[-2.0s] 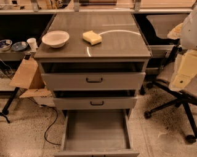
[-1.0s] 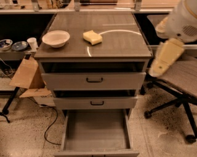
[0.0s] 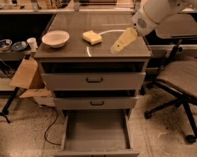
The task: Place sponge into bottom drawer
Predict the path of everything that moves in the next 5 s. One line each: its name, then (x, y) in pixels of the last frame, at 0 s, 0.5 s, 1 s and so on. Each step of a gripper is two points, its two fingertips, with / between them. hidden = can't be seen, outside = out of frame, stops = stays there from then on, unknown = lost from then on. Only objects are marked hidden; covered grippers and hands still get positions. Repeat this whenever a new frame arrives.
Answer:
robot gripper with yellow fingers: (113, 52)/(132, 24) (106, 46)/(130, 22) (96, 36)/(121, 19) (88, 28)/(114, 17) (83, 27)/(109, 17) (80, 33)/(106, 22) (75, 40)/(102, 27) (74, 41)/(103, 29) (75, 42)/(105, 32) (78, 42)/(104, 35) (83, 40)/(99, 36)

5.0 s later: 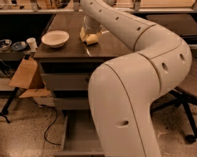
yellow sponge: (90, 38) (90, 37) (91, 36) (99, 41) (111, 49) (124, 63) (126, 78) (114, 90) (98, 102) (94, 110) (93, 114)
robot gripper with yellow fingers: (83, 40)/(99, 36) (86, 39)/(96, 36) (88, 38)/(96, 34) (96, 43)/(104, 38) (111, 53)/(116, 46) (124, 67)/(128, 59) (126, 82)/(130, 74) (113, 93)/(118, 87) (96, 104)/(100, 99) (93, 112)/(97, 107) (91, 116)/(96, 112)

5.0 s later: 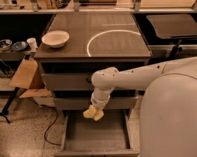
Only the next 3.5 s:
yellow sponge: (93, 114) (90, 119) (87, 123) (83, 127) (76, 129) (71, 132) (71, 135) (73, 135)
robot gripper with yellow fingers: (91, 116)/(96, 112) (89, 121)/(93, 116) (86, 125)/(90, 121) (83, 129)/(86, 125) (76, 132)/(79, 127) (71, 135)/(73, 130) (71, 138)/(73, 133) (73, 137)/(75, 132)

